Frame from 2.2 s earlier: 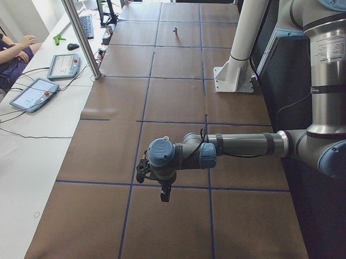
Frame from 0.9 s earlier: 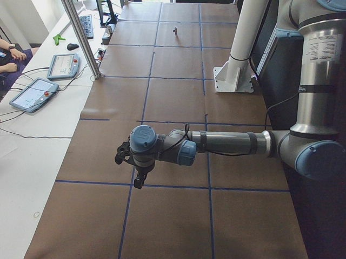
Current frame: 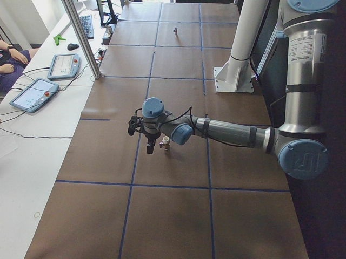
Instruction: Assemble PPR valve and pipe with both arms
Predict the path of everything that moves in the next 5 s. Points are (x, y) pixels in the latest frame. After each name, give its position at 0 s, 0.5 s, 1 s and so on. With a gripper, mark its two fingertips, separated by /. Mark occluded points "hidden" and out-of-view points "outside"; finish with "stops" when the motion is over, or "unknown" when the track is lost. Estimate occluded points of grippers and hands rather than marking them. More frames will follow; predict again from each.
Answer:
white and brass PPR valve: (165, 143) (165, 143) (165, 143) (165, 144) (163, 136) (161, 128) (162, 110) (166, 91) (169, 82) (172, 73) (172, 73)
robot's left gripper: (152, 151)/(155, 136) (163, 144)/(165, 130) (166, 146)/(168, 132) (167, 146)/(168, 133) (167, 144)/(168, 137) (166, 135)/(166, 130) (162, 107)/(161, 102) (173, 83)/(172, 79) (174, 73)/(173, 70) stops

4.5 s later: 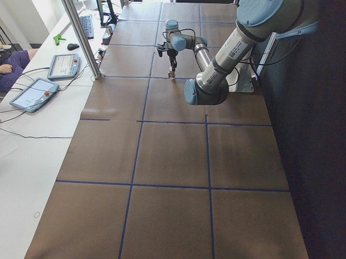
robot's left gripper: (174, 71)/(173, 69) (175, 72)/(174, 69) (175, 73)/(173, 64) (168, 86)/(169, 77) (149, 118)/(155, 107) (155, 170)/(162, 153) (168, 185)/(174, 166) stops
robot's right gripper: (171, 3)/outside (172, 3)/outside (172, 3)/outside (171, 4)/(170, 0) (171, 5)/(169, 1) (167, 8)/(167, 5) (171, 21)/(171, 17) (174, 32)/(174, 28) (176, 35)/(176, 31) stops

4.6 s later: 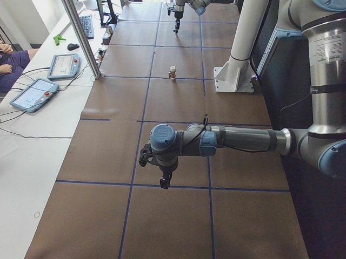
small metal pipe fitting: (176, 31) (175, 31) (175, 30) (174, 31) (169, 34) (165, 39) (167, 50) (169, 57) (170, 62) (172, 63) (173, 64)
robot's right gripper: (177, 35)/(176, 31) (177, 35)/(176, 31) (176, 33)/(176, 32) (175, 32)/(175, 31) (167, 31)/(167, 29) (165, 40)/(166, 39) (168, 51)/(170, 49) (166, 61)/(169, 59) (170, 63)/(172, 61) (172, 64)/(174, 62) (173, 65)/(175, 63)

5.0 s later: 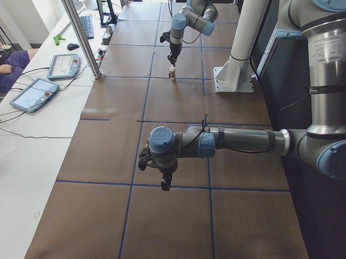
robot's right gripper: (173, 65)/(175, 63) (172, 65)/(174, 63) (172, 65)/(174, 63) (172, 65)/(174, 63) (172, 66)/(174, 64) (172, 66)/(174, 64) (171, 68)/(173, 65) (172, 68)/(174, 66) (172, 69)/(175, 66) (169, 68)/(175, 60) (159, 56)/(163, 49)

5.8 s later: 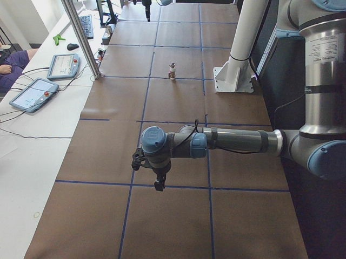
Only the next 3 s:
robot's right gripper: (150, 24)/(150, 17) (159, 10)/(158, 4) (172, 8)/(170, 3) (175, 5)/(174, 1) stops

